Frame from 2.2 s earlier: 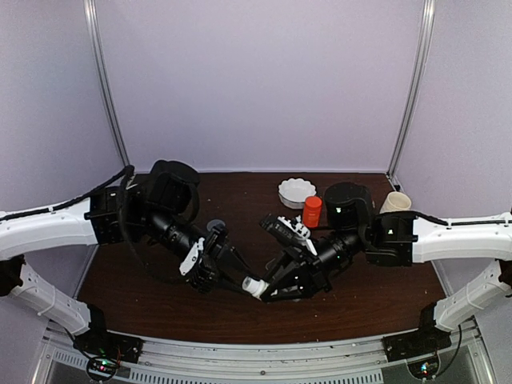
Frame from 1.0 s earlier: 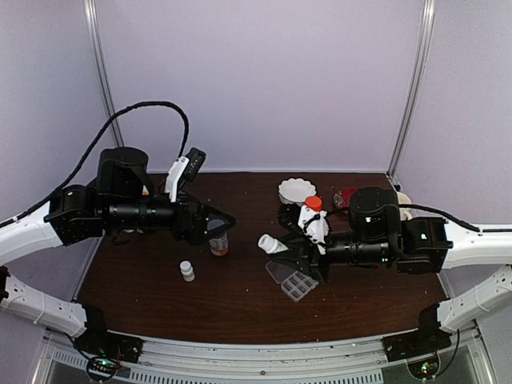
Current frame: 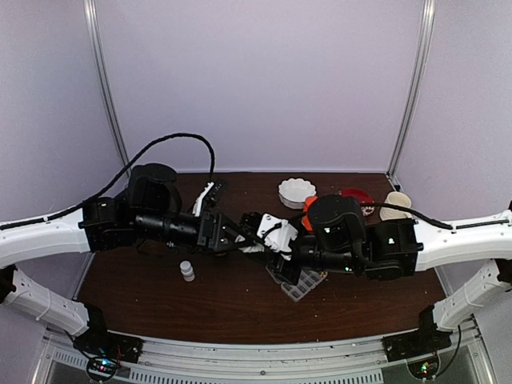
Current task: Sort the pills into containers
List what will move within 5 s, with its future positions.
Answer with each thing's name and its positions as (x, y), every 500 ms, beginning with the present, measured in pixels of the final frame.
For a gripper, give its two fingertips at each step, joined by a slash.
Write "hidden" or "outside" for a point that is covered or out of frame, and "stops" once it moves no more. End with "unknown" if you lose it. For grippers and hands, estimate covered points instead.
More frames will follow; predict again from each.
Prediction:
small white pill bottle: (249, 244) (249, 245) (246, 248) (248, 260) (244, 278) (247, 272) (265, 248) (254, 242) (246, 241) (242, 239) (241, 241)
robot's left gripper: (242, 245)/(252, 241) (241, 244)/(250, 240) (242, 244)/(247, 243) (249, 253)/(249, 261) (245, 275)/(238, 287) (245, 251)/(225, 294) (216, 184)/(229, 217) (222, 223)/(236, 222) (231, 236)/(242, 232) (235, 238)/(240, 236) (236, 236)/(239, 238)
robot's right gripper: (248, 255)/(252, 243) (248, 256)/(253, 244) (247, 258)/(251, 246) (249, 271)/(250, 262) (247, 289)/(245, 279) (248, 281)/(246, 272) (266, 260)/(268, 249) (254, 252)/(259, 240) (245, 251)/(249, 239) (240, 249)/(245, 237) (239, 251)/(242, 240)

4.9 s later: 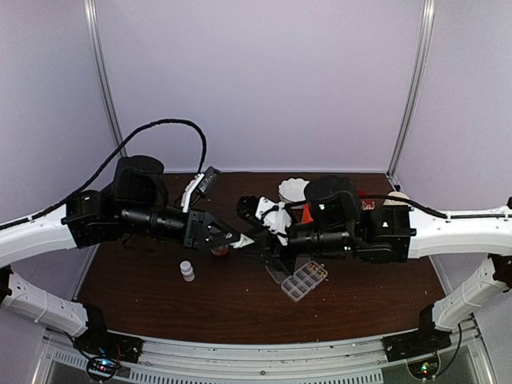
small white pill bottle: (240, 241) (245, 243) (257, 217) (263, 225) (283, 225) (272, 218) (255, 216) (254, 224) (253, 230) stops
robot's left gripper: (235, 237)/(239, 238) (243, 237)/(243, 243) (251, 208)/(255, 214) (261, 213)/(268, 218) (285, 222)/(291, 226) (277, 211)/(283, 214) (251, 219)/(257, 222) (242, 220)/(267, 230) (213, 193)/(242, 205) (202, 217)/(229, 230) (203, 222)/(228, 233)
robot's right gripper: (239, 251)/(242, 240) (243, 257)/(245, 246) (273, 273)/(285, 239) (309, 245)/(335, 225) (350, 227)/(380, 227) (356, 228)/(385, 229) (351, 234)/(380, 234) (347, 235)/(376, 234) (341, 222)/(369, 221) (334, 228)/(362, 225) (332, 228)/(360, 225)

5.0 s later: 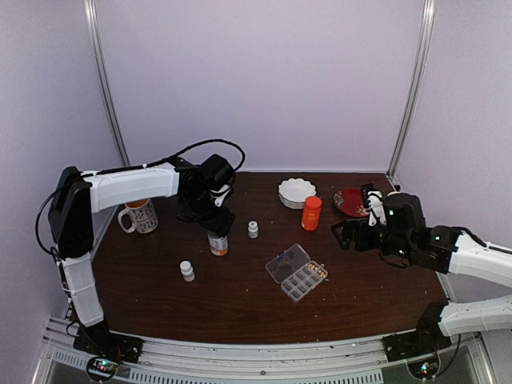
pill bottle with white and orange label: (218, 239) (216, 240) (215, 240) (214, 241) (214, 241) (218, 239) (239, 202) (262, 194) (266, 202) (269, 206) (268, 209)
grey bottle cap: hidden hidden hidden (211, 229) hidden hidden (227, 176) (238, 180) (242, 186) (243, 190) (244, 192)
robot's left gripper: (203, 222)/(228, 233) (201, 222)/(226, 233) (209, 223)/(226, 230) (206, 221)/(226, 231) (206, 226)/(224, 235) (207, 226)/(222, 234) (223, 187)/(236, 190) (242, 181)/(248, 178) (247, 189)/(252, 185) (249, 192)/(253, 188) (249, 196)/(254, 192)
robot's right gripper: (333, 228)/(361, 225) (321, 227)/(349, 222) (319, 227)/(347, 222) (319, 228)/(347, 222) (319, 228)/(346, 223) (317, 230)/(344, 225) (284, 242)/(307, 225) (277, 241)/(298, 208) (268, 245)/(296, 204) (270, 243)/(296, 203) (270, 235)/(295, 198)

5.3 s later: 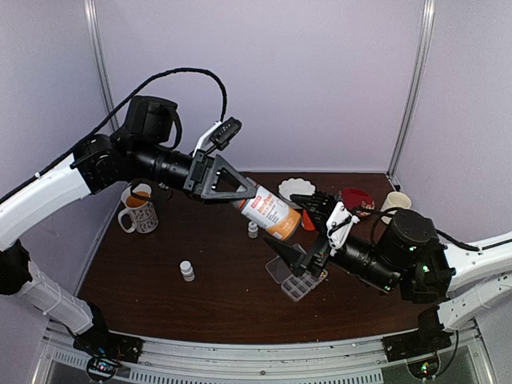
pill bottle with white and orange label: (268, 211) (268, 214) (268, 213) (277, 213) (271, 224) (257, 238) (242, 250) (241, 252) (241, 248) (244, 231) (243, 227)
grey bottle cap: (244, 193) (244, 195) (244, 195) (253, 198) (246, 212) (229, 228) (213, 244) (211, 246) (212, 241) (217, 222) (217, 216)
robot's left gripper: (250, 198)/(254, 194) (251, 200)/(255, 196) (251, 200)/(255, 196) (236, 188)/(237, 187) (209, 201)/(201, 256) (213, 210)/(204, 264) (217, 225)/(207, 268) (215, 231)/(207, 266) (216, 230)/(208, 261) (222, 202)/(216, 226) (224, 201)/(226, 202)
robot's right gripper: (265, 238)/(292, 198) (262, 242)/(290, 200) (267, 234)/(285, 208) (275, 237)/(292, 211) (274, 247)/(283, 223) (255, 269)/(259, 244) (249, 272)/(253, 247) (247, 274)/(251, 249) (246, 273)/(250, 249) (248, 253)/(256, 224) (248, 245)/(259, 216)

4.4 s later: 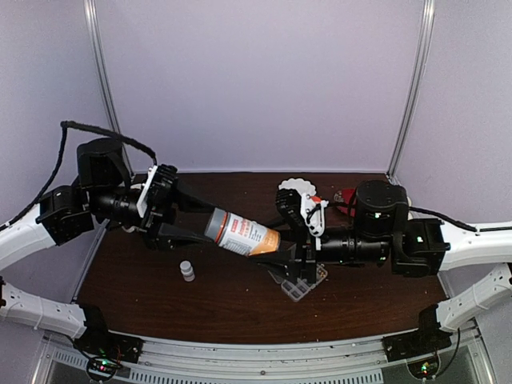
pill bottle with white and orange label: (245, 234) (242, 224) (245, 234) (249, 244) (240, 253) (235, 254) (234, 254) (239, 240) (245, 213) (248, 216) (257, 227)
grey bottle cap: (217, 226) (216, 213) (218, 224) (221, 236) (210, 246) (206, 248) (206, 248) (211, 232) (219, 202) (223, 203) (232, 217)
robot's left gripper: (220, 210)/(213, 239) (222, 197)/(222, 203) (212, 186)/(215, 193) (199, 206)/(186, 269) (210, 214)/(197, 266) (213, 219)/(199, 269) (211, 236)/(202, 261) (216, 221)/(207, 252) (217, 193)/(220, 206) (219, 204)/(227, 194) (206, 170)/(208, 204)
robot's right gripper: (249, 260)/(254, 232) (246, 244)/(258, 214) (254, 248)/(265, 218) (254, 268)/(259, 239) (246, 278)/(248, 250) (242, 278)/(244, 250) (241, 276)/(243, 249) (244, 268)/(246, 239) (246, 238)/(256, 208) (251, 237)/(263, 208) (259, 250)/(269, 223)

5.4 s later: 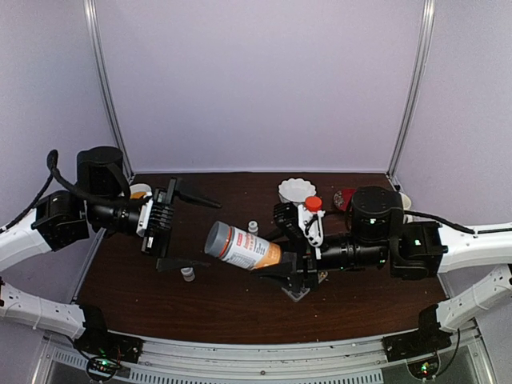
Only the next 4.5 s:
pill bottle with white and orange label: (246, 248) (240, 252) (242, 237) (250, 210) (251, 200) (253, 203) (271, 217) (297, 240) (322, 262) (330, 275)
grey bottle cap: (218, 240) (212, 244) (216, 228) (225, 197) (226, 188) (219, 190) (214, 193) (211, 200) (209, 207) (212, 213)
robot's left gripper: (221, 206)/(209, 265) (219, 219)/(206, 267) (218, 233)/(210, 260) (229, 187)/(229, 208) (223, 194)/(232, 187) (221, 203)/(225, 181) (190, 166)/(197, 150) (190, 193)/(204, 193) (198, 212)/(212, 214) (208, 215)/(221, 219)
robot's right gripper: (251, 272)/(254, 245) (247, 277)/(249, 249) (245, 275)/(248, 248) (254, 230)/(265, 202) (253, 218)/(268, 193) (256, 218)/(270, 195) (280, 222)/(298, 200) (303, 244)/(320, 229) (319, 280)/(333, 269) (325, 294)/(338, 287)

